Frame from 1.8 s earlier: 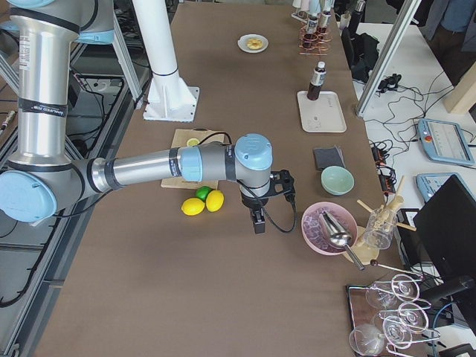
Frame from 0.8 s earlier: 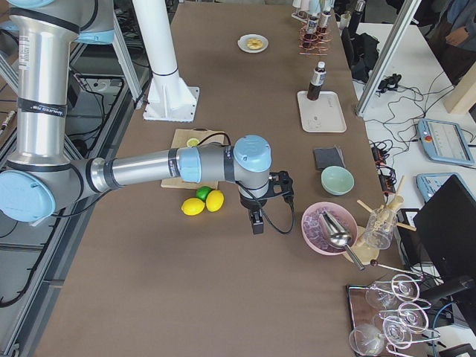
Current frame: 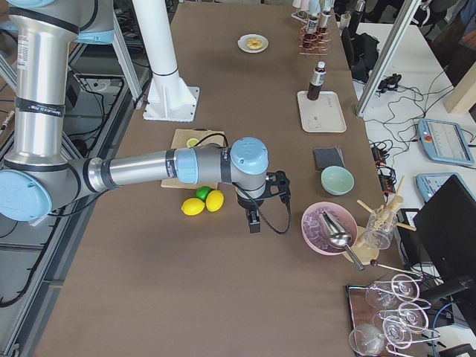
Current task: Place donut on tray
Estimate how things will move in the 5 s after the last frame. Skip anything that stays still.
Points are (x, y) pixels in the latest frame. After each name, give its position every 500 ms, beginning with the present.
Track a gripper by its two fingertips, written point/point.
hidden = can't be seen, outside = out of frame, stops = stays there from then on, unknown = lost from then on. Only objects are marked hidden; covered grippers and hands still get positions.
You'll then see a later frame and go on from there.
robot's left gripper: (269, 3)/(266, 10) (267, 16)/(265, 22) (264, 27)/(263, 32) (262, 32)/(261, 37) (261, 35)/(260, 38) (259, 36)/(258, 39) (258, 39)/(258, 39) (256, 39)/(256, 39) (258, 34)/(258, 35) (261, 38)/(261, 38) (265, 47)/(265, 47)
robot's right gripper: (249, 202)/(254, 228) (248, 203)/(253, 228) (248, 203)/(253, 229) (248, 203)/(252, 228) (246, 201)/(251, 227) (246, 201)/(250, 227) (245, 201)/(249, 227) (247, 197)/(252, 223) (265, 167)/(268, 190) (270, 123)/(269, 144) (268, 99)/(264, 118)

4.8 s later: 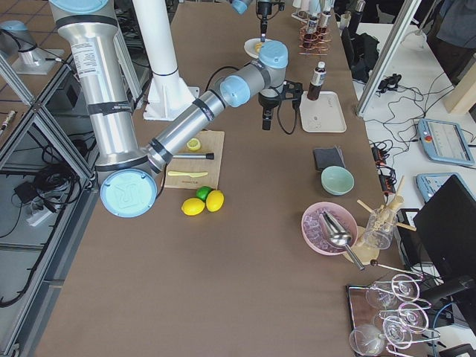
white plate: (260, 48) hidden hidden hidden (260, 73) (260, 73) (259, 73) (258, 74) (258, 74) (258, 74) (262, 76)
golden donut: (263, 48) hidden hidden hidden (263, 72) (262, 72) (261, 72) (261, 72) (260, 72) (260, 72) (265, 75)
robot's left gripper: (265, 44)/(265, 44) (262, 52)/(262, 52) (258, 57)/(258, 57) (257, 61)/(257, 61) (256, 60)/(256, 60) (255, 60)/(255, 61) (254, 60)/(254, 60) (254, 59)/(254, 60) (254, 59)/(254, 60) (254, 59)/(255, 60) (252, 53)/(255, 55)
robot's right gripper: (269, 107)/(266, 126) (266, 92)/(263, 111) (264, 89)/(261, 108) (262, 82)/(259, 100) (259, 78)/(256, 95) (256, 77)/(254, 93) (254, 80)/(253, 91) (252, 85)/(252, 85) stops

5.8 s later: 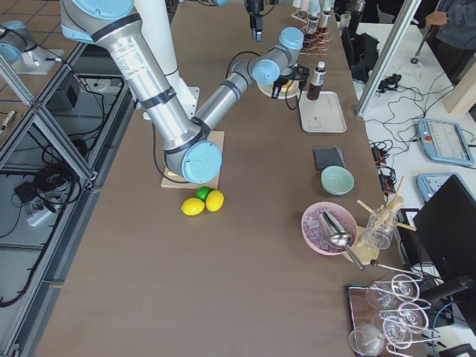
white plate: (278, 85) (296, 94) (314, 104) (322, 109) stops
golden donut: (283, 86) (301, 96) (319, 106) (327, 111) (325, 112) stops
robot's left gripper: (257, 40)/(260, 42) (254, 35)/(258, 37) (256, 32)/(260, 34) (255, 31)/(259, 33) (254, 30)/(258, 32) (260, 26)/(262, 29) (273, 8)/(271, 16) outside outside outside outside
robot's right gripper: (272, 97)/(272, 97) (301, 112)/(300, 113) (313, 118)/(313, 119) (308, 118)/(307, 118) (312, 114)/(309, 115) (318, 95)/(309, 105) (303, 88)/(298, 101) (293, 116)/(291, 132) (290, 153)/(292, 173) (281, 180)/(285, 204) (272, 188)/(276, 212)

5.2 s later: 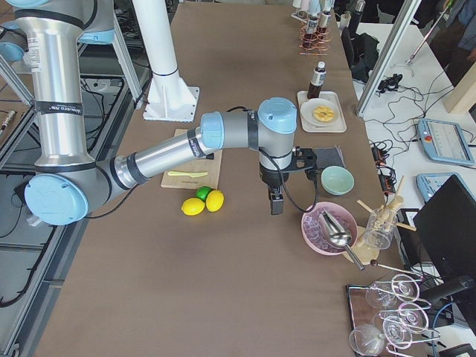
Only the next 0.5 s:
robot's right gripper: (269, 190)/(273, 215) (260, 197)/(265, 222)

